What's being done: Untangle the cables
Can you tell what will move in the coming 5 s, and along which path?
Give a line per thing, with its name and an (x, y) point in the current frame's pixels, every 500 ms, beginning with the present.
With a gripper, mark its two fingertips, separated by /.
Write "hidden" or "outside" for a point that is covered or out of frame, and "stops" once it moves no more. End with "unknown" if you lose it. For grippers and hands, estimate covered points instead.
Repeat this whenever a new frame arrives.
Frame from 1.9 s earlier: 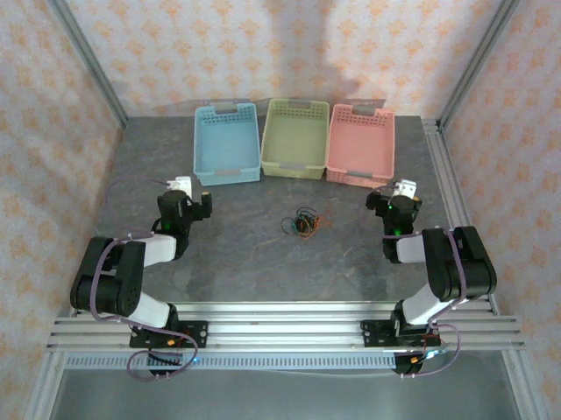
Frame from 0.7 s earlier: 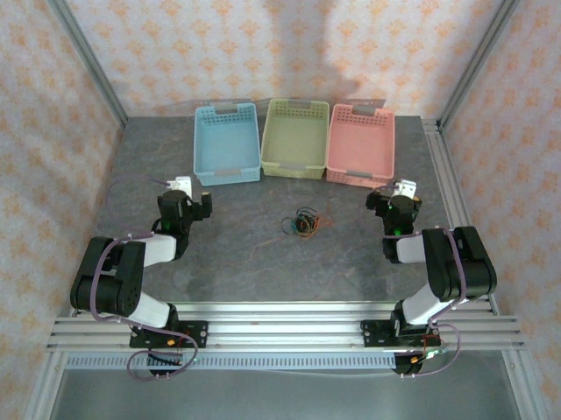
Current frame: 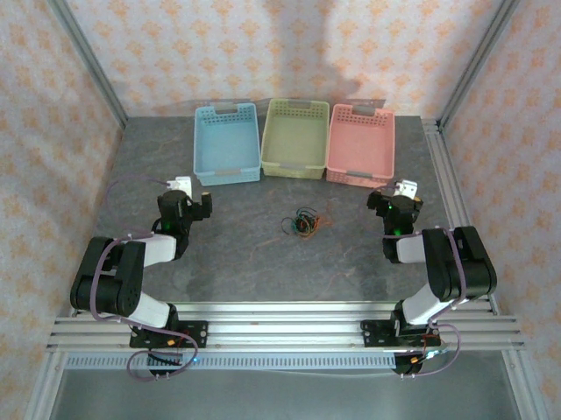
black cable: (301, 221) (301, 221) (301, 221) (301, 221) (301, 221) (301, 221) (298, 220) (294, 219) (291, 217) (274, 216) (260, 216)
green cable: (303, 223) (303, 223) (303, 223) (303, 223) (303, 223) (303, 223) (300, 222) (296, 221) (293, 220) (278, 218) (267, 217)
orange cable: (309, 226) (309, 226) (309, 226) (309, 226) (309, 226) (309, 226) (308, 226) (305, 225) (303, 225) (297, 222) (294, 219)
robot's left gripper: (173, 195)/(203, 194) (163, 180)/(196, 174) (179, 195)/(207, 184) (243, 207)/(270, 207) (264, 212)/(287, 213) (282, 217)/(298, 218) (284, 216)/(300, 216) (287, 218)/(291, 218) (283, 216)/(283, 216) (258, 212)/(258, 212) (238, 209)/(238, 209)
robot's right gripper: (380, 189)/(409, 197) (380, 185)/(411, 192) (351, 176)/(372, 179) (317, 210)/(335, 210) (314, 215)/(316, 215) (312, 215)/(312, 215) (311, 214)/(312, 213) (312, 213)/(313, 213) (314, 213)/(314, 213) (325, 208)/(325, 208) (342, 203)/(342, 203)

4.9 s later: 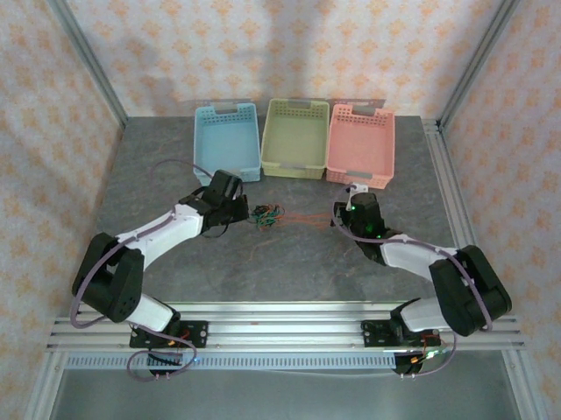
black cable: (259, 215) (265, 220) (272, 226) (270, 228) stops
green cable: (264, 216) (279, 220) (295, 225) (299, 227) (303, 229) stops
orange cable: (300, 220) (312, 223) (324, 226) (329, 229) (333, 231) stops
orange cable: (292, 219) (304, 222) (316, 226) (320, 229) (325, 231) stops
robot's left gripper: (241, 209)/(241, 209) (212, 208)/(212, 208) (180, 206)/(180, 206) (154, 209)/(154, 209) (170, 217)/(170, 217) (188, 205)/(206, 195) (259, 210)/(279, 217) (268, 217)/(283, 228) (269, 219)/(284, 232) (273, 218)/(288, 232) (277, 220)/(289, 232)
robot's right gripper: (338, 204)/(338, 204) (359, 201)/(360, 201) (376, 203)/(377, 203) (401, 205)/(401, 206) (394, 209)/(395, 209) (390, 208)/(390, 208) stops

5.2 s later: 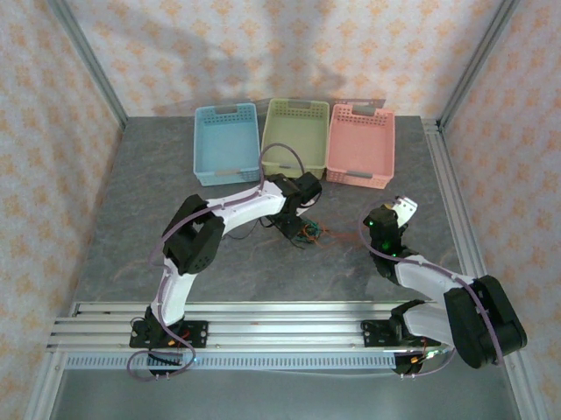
black cable: (267, 231) (269, 230) (269, 230) (269, 230) (269, 230) (269, 230) (232, 219) (205, 215) (204, 224) (225, 219) (226, 220)
green cable: (306, 231) (306, 231) (306, 231) (306, 231) (306, 231) (306, 231) (268, 222) (240, 215) (238, 222) (252, 224) (252, 224)
orange cable: (337, 234) (337, 234) (337, 234) (337, 234) (337, 234) (337, 234) (322, 220) (316, 212) (317, 221) (321, 230) (321, 231)
orange cable: (329, 234) (329, 234) (329, 234) (329, 234) (329, 234) (329, 234) (308, 219) (296, 212) (297, 221) (302, 229) (302, 229)
robot's left gripper: (277, 220)/(289, 231) (270, 217)/(285, 232) (257, 207)/(273, 221) (253, 212)/(263, 220) (254, 213)/(264, 220) (259, 219)/(259, 219) (169, 185)/(169, 185) (134, 208)/(134, 208) (133, 214)/(133, 214) (192, 192)/(192, 192) (199, 195)/(199, 195)
robot's right gripper: (387, 207)/(388, 207) (387, 207)/(388, 208) (387, 207)/(388, 207) (387, 207)/(387, 207) (387, 207)/(387, 207) (387, 206)/(387, 207) (387, 205)/(387, 206) (398, 202)/(398, 202) (403, 206)/(403, 206) (378, 199)/(388, 205) (293, 194)/(303, 191)

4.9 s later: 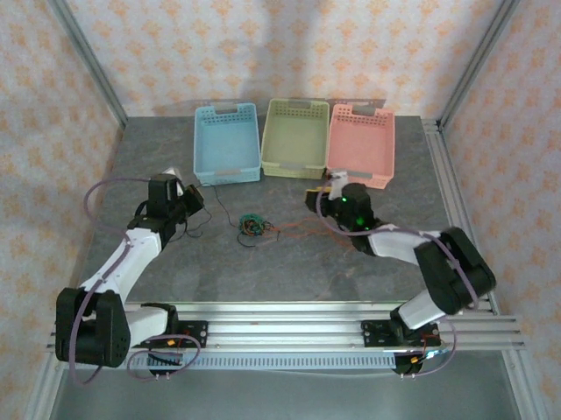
green cable: (252, 224) (252, 224) (252, 224) (252, 224) (252, 224) (264, 216) (258, 215) (252, 214) stops
orange cable: (321, 231) (321, 232) (321, 232) (321, 232) (321, 232) (325, 223) (329, 220) (334, 221) stops
robot's left gripper: (198, 195)/(198, 195) (201, 198)/(201, 198) (201, 199)/(201, 199) (201, 201)/(201, 201) (201, 201)/(201, 201) (191, 201)/(191, 201) (163, 213)/(163, 213) stops
robot's right gripper: (308, 192)/(318, 190) (277, 226)/(285, 215) (277, 235)/(284, 223) (270, 243)/(276, 229) (274, 232)/(275, 231) (292, 216)/(292, 216) (344, 187)/(344, 187) (370, 188)/(370, 188) (353, 183)/(365, 185) (289, 204)/(298, 198) (285, 233)/(293, 224)

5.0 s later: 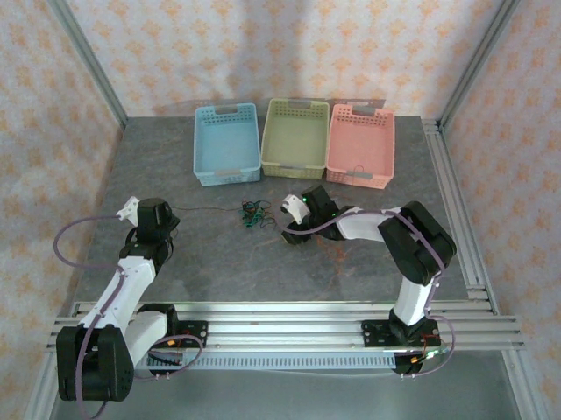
black cable: (228, 215) (228, 216) (229, 217) (222, 212) (214, 207) stops
green cable: (252, 214) (253, 215) (255, 216) (248, 207) (240, 199) stops
orange cable: (334, 221) (334, 222) (338, 222) (346, 214) (353, 206) stops
orange cable: (302, 222) (303, 223) (309, 224) (313, 214) (317, 203) stops
robot's left gripper: (159, 216)/(159, 216) (160, 217)/(160, 217) (159, 216)/(159, 216) (153, 218)/(153, 218) (153, 218)/(153, 218) (150, 219)/(166, 202) (219, 179)/(243, 177) (298, 199)/(314, 211) (298, 196)/(311, 208) (303, 198)/(313, 207) (304, 205)/(305, 205)
robot's right gripper: (285, 233)/(293, 224) (290, 228)/(292, 225) (310, 211)/(310, 211) (383, 190)/(383, 190) (403, 192)/(403, 193) (382, 187)/(382, 187) stops

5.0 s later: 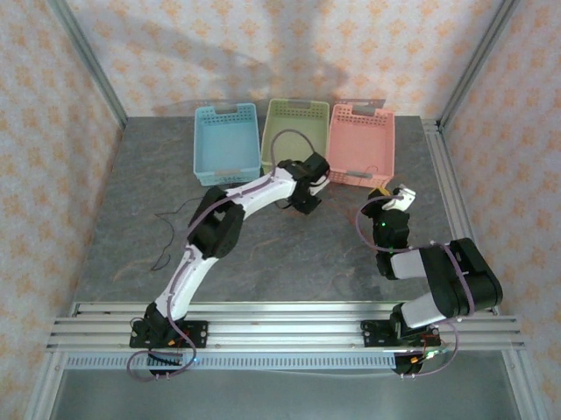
black cable: (213, 207) (203, 209) (196, 211) (200, 210) (205, 208) stops
orange cable: (355, 207) (356, 214) (357, 216) (351, 199) (346, 183) (334, 111) (317, 95) (309, 130) (310, 156) (301, 152) (297, 149)
orange cable: (316, 202) (263, 194) (222, 188) (225, 190) stops
robot's left gripper: (304, 205)/(304, 205) (238, 176)/(238, 176) (172, 190)/(172, 190) (204, 197)/(204, 197) (196, 198)/(196, 198) stops
robot's right gripper: (379, 187)/(379, 187) (392, 189)/(392, 189) (394, 189)/(394, 189) (380, 186)/(380, 186) (349, 131)/(349, 131) (318, 42)/(318, 42) outside (308, 100)/(308, 100) (330, 147)/(330, 147) (305, 86)/(310, 87) (305, 106)/(320, 107)

